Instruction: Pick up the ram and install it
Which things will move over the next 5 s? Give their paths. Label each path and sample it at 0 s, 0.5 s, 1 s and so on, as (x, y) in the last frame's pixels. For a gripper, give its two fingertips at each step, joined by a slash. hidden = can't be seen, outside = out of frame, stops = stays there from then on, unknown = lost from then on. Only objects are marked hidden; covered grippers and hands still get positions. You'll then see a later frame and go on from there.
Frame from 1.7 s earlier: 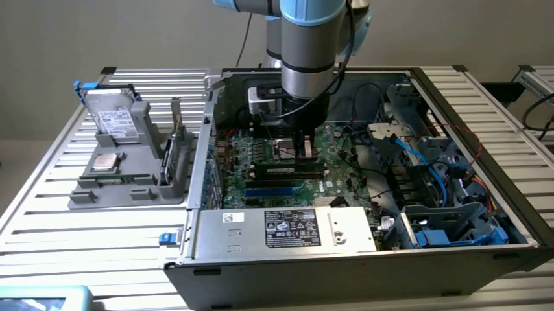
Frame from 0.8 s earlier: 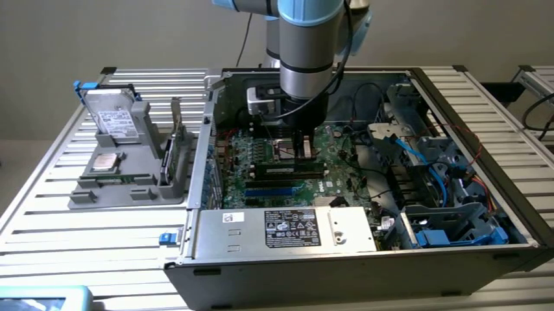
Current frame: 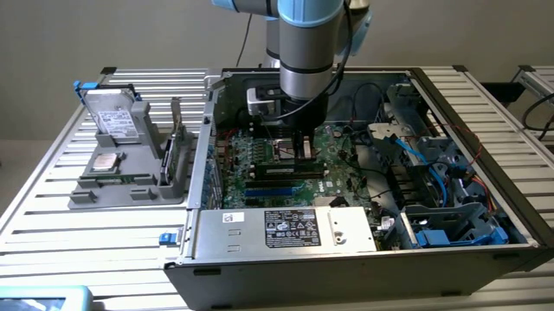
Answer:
gripper: (300, 167)/(300, 169) (300, 168)/(300, 169) (300, 168)/(300, 170) (300, 165)/(301, 170) (304, 162)/(305, 166) (309, 158)/(310, 163) (314, 157)/(315, 161) stops

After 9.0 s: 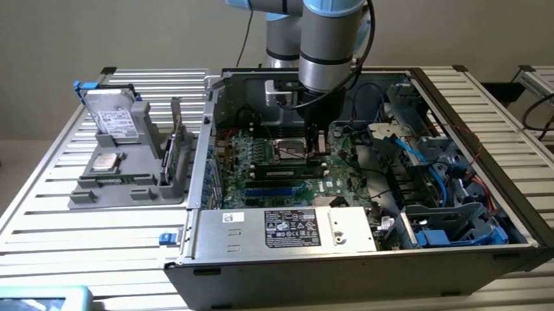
gripper: (311, 165)/(311, 165) (311, 166)/(311, 166) (311, 166)/(311, 166) (311, 166)/(311, 166) (311, 167)/(312, 167) (312, 167)/(312, 167) (312, 168)/(312, 168) (310, 165)/(310, 166) (303, 162)/(303, 162) (293, 162)/(293, 163) (283, 163)/(283, 163)

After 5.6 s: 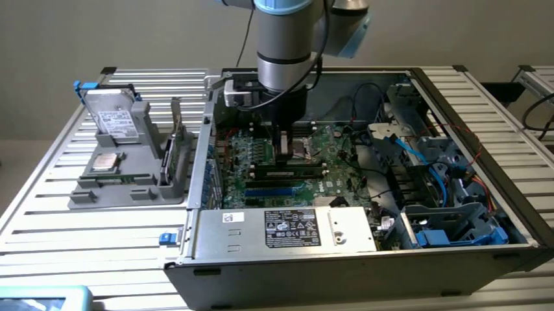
gripper: (281, 166)/(281, 166) (280, 167)/(280, 167) (280, 167)/(280, 167) (280, 168)/(280, 168) (280, 168)/(280, 169) (280, 169)/(280, 169) (280, 169)/(280, 169) (282, 166)/(282, 166) (288, 165)/(288, 165) (293, 163)/(293, 164) (297, 163)/(297, 163)

